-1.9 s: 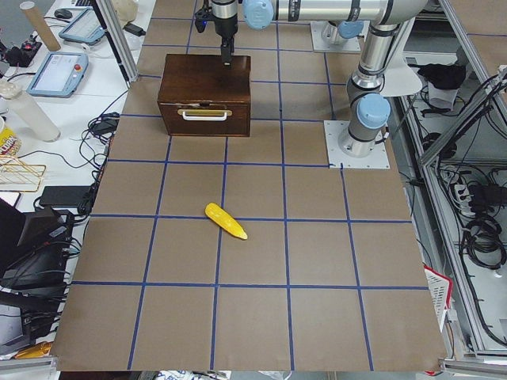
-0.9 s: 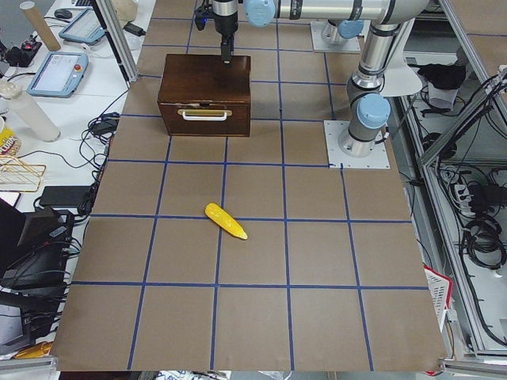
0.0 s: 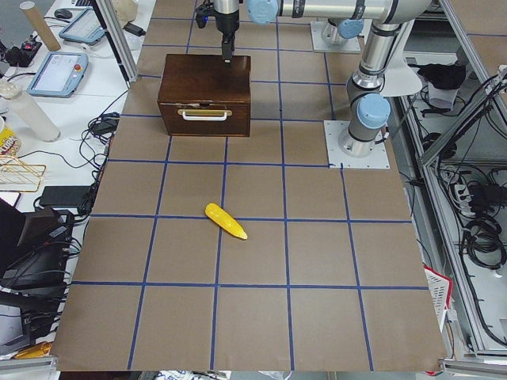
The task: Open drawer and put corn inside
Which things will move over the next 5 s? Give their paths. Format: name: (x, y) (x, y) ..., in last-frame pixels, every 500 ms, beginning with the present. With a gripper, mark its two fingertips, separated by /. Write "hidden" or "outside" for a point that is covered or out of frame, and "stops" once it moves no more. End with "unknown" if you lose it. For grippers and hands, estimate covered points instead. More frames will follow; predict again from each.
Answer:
robot's left gripper: (228, 68)/(231, 53) (226, 71)/(228, 56) (217, 85)/(216, 66) (210, 105)/(211, 83) (205, 120)/(208, 98) (200, 131)/(202, 109) (201, 138)/(202, 116) (201, 137)/(202, 114) (203, 137)/(204, 115) stops

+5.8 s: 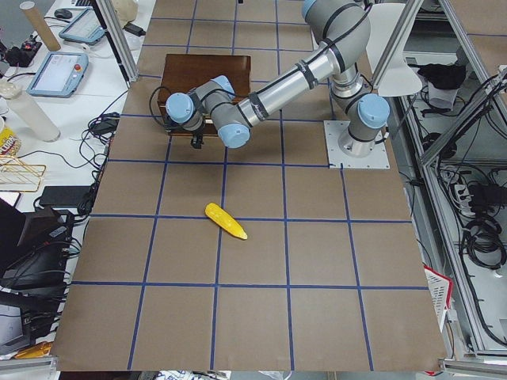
wooden drawer with white handle: (205, 116) (205, 117) (205, 117) (205, 118) (205, 120) (205, 121) (205, 124) (204, 126) (204, 128) stops
robot's left gripper: (202, 143)/(204, 121) (202, 143)/(204, 122) (201, 144)/(205, 123) (201, 146)/(205, 125) (201, 148)/(205, 127) (201, 153)/(206, 132) (199, 157)/(204, 136) (198, 161)/(204, 139) (198, 170)/(204, 148) stops

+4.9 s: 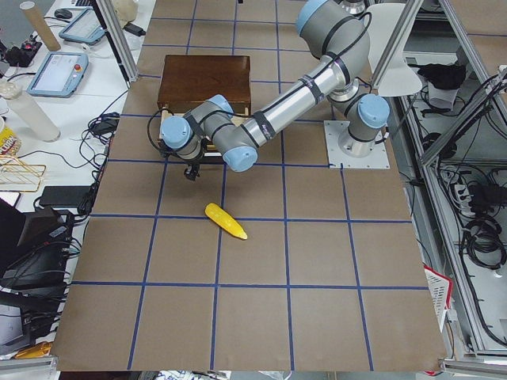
yellow corn cob: (226, 221) (226, 221) (226, 221) (226, 221) (226, 221) (226, 221) (226, 221) (226, 221) (226, 220) (217, 213) (203, 181)
robot's left gripper: (197, 173)/(205, 151) (200, 180)/(208, 156) (206, 196)/(217, 172) (212, 211)/(227, 189) (219, 221)/(235, 202) (223, 225)/(239, 208) (220, 229)/(237, 212) (221, 229)/(236, 213) (224, 228)/(234, 217) (216, 218)/(221, 214) (198, 195)/(203, 190)

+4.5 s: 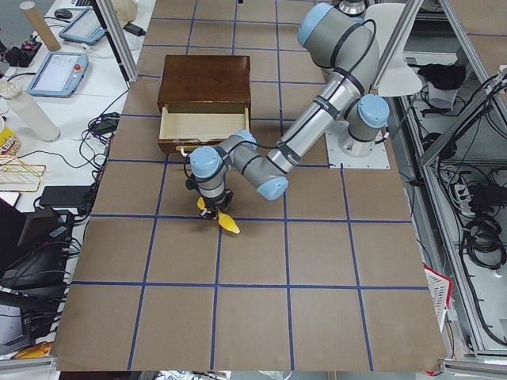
yellow corn cob: (218, 215) (204, 183) (191, 151) (187, 127) (191, 122) (197, 123) (203, 124) (204, 127) stops
robot's left gripper: (218, 219)/(223, 215) (199, 196)/(204, 192) (190, 158)/(194, 154) (188, 130)/(191, 126) (194, 120)/(196, 115) (205, 125)/(206, 120) (206, 129)/(207, 124) (204, 132)/(206, 124) (201, 129)/(205, 110) (200, 114)/(204, 95) (206, 88)/(208, 71)

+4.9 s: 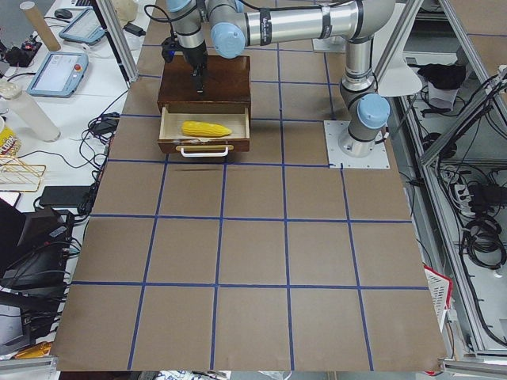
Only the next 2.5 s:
robot's left gripper: (203, 95)/(206, 77) (214, 78)/(217, 62) (225, 78)/(228, 62) (228, 78)/(231, 62) stops

